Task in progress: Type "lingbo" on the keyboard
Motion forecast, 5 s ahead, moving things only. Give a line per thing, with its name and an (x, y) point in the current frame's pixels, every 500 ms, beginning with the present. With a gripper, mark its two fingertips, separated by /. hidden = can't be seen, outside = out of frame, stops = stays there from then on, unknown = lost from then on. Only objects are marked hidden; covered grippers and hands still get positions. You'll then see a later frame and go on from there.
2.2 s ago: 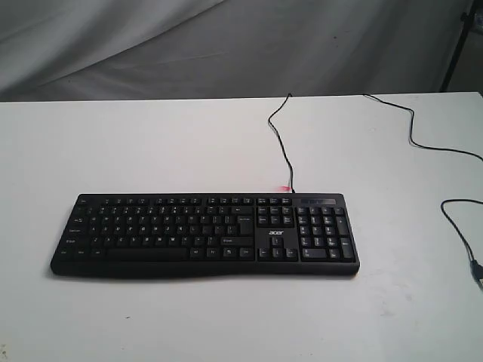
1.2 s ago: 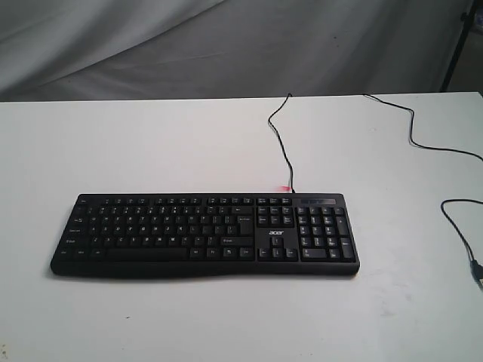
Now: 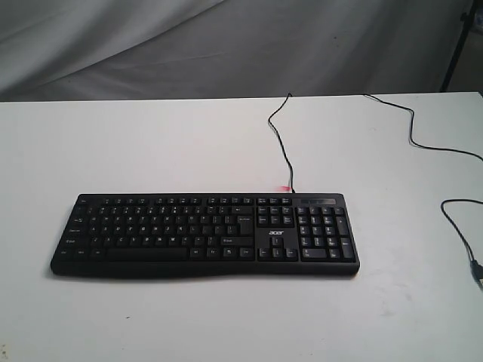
robot's right gripper: outside (302, 159)/(302, 159) (167, 199)/(167, 199) (160, 218)/(160, 218) (176, 215)/(176, 215) (186, 221)/(186, 221) (186, 223)/(186, 223) (186, 220)/(186, 220) (184, 221)/(184, 221) (188, 225)/(188, 225) (190, 227)/(190, 227)

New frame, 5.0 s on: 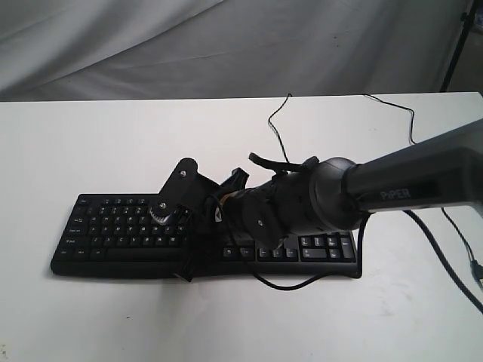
robot's right gripper: (190, 227)/(190, 227) (186, 215)/(186, 215) (168, 206)/(168, 206) (169, 218)/(169, 218) (175, 211)/(175, 211) (174, 211)/(174, 211) (167, 205)/(167, 205) (146, 224)/(146, 224) (149, 233)/(149, 233) (150, 233)/(150, 233) (153, 240)/(153, 240)

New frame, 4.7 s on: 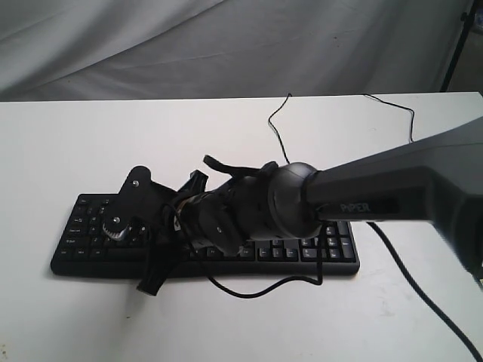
robot's right gripper: (151, 236)/(151, 236) (153, 238)/(153, 238) (151, 233)/(151, 233) (136, 213)/(136, 213) (133, 216)/(133, 216) (136, 223)/(136, 223) (138, 228)/(138, 228) (138, 218)/(138, 218) (134, 235)/(134, 235) (135, 234)/(135, 234) (138, 231)/(138, 231)

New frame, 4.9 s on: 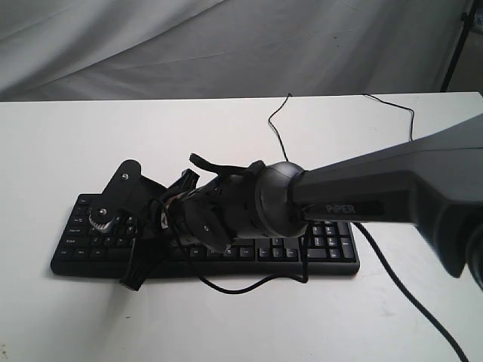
robot's right gripper: (138, 231)/(138, 231) (142, 240)/(142, 240) (140, 211)/(140, 211) (175, 198)/(175, 198) (182, 203)/(182, 203) (187, 202)/(187, 202) (189, 204)/(189, 204) (191, 212)/(191, 212) (188, 203)/(188, 203) (194, 194)/(194, 194) (246, 161)/(246, 161)

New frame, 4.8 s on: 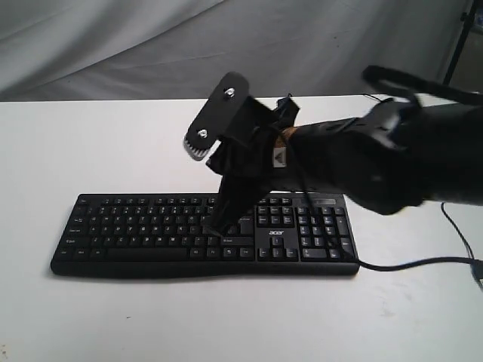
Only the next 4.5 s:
robot's right gripper: (214, 164)/(214, 164) (305, 204)/(305, 204) (317, 209)/(317, 209) (325, 203)/(325, 203) outside outside outside stops

